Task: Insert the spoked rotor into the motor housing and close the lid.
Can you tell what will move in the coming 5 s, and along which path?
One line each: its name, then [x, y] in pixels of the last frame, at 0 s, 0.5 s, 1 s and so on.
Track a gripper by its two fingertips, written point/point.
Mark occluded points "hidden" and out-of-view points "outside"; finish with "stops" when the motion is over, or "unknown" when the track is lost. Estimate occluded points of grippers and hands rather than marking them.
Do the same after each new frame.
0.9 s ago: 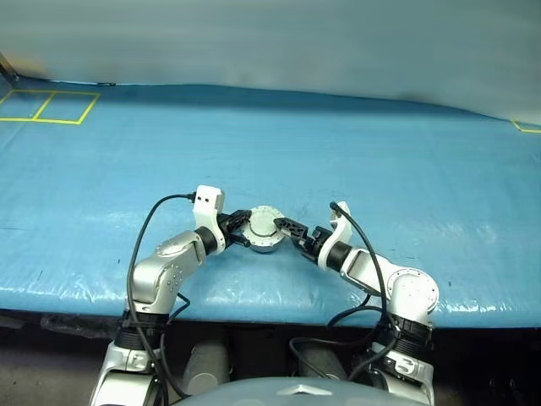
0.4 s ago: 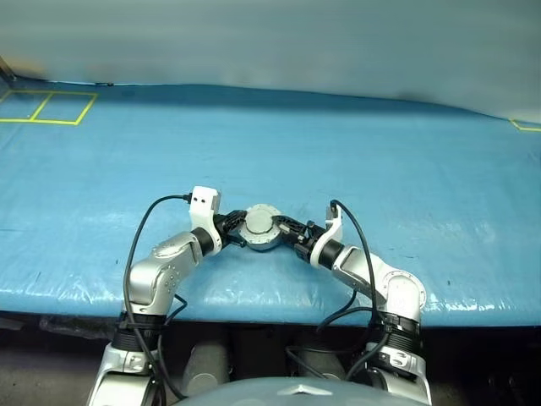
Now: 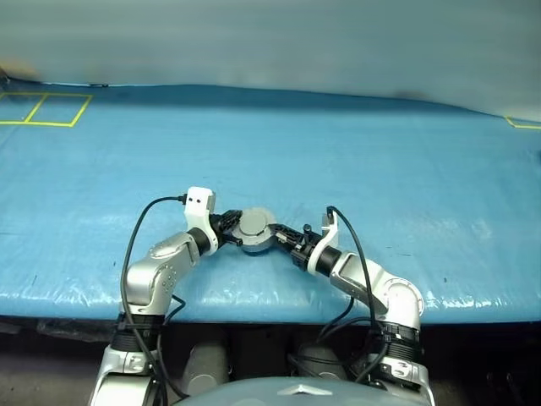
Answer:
round silver motor housing with lid: [254, 230] [248, 229] [241, 186] [234, 190] [231, 196] [224, 199] [220, 203] [208, 196] [196, 173] [205, 164] [202, 170]
left gripper: [243, 212]/[243, 243] [219, 198]/[211, 222] [211, 195]/[206, 216] [216, 188]/[212, 211] [220, 182]/[219, 207] [222, 184]/[222, 209] [220, 185]/[220, 210] [207, 179]/[209, 203] [198, 158]/[200, 177] [209, 149]/[208, 169] [201, 165]/[203, 182]
right gripper: [268, 225]/[266, 241] [260, 227]/[260, 243] [254, 186]/[253, 203] [247, 190]/[247, 206] [244, 195]/[244, 210] [238, 199]/[238, 214] [234, 203]/[234, 218] [250, 190]/[257, 207] [257, 244]/[285, 225] [254, 240]/[283, 219] [246, 243]/[274, 221]

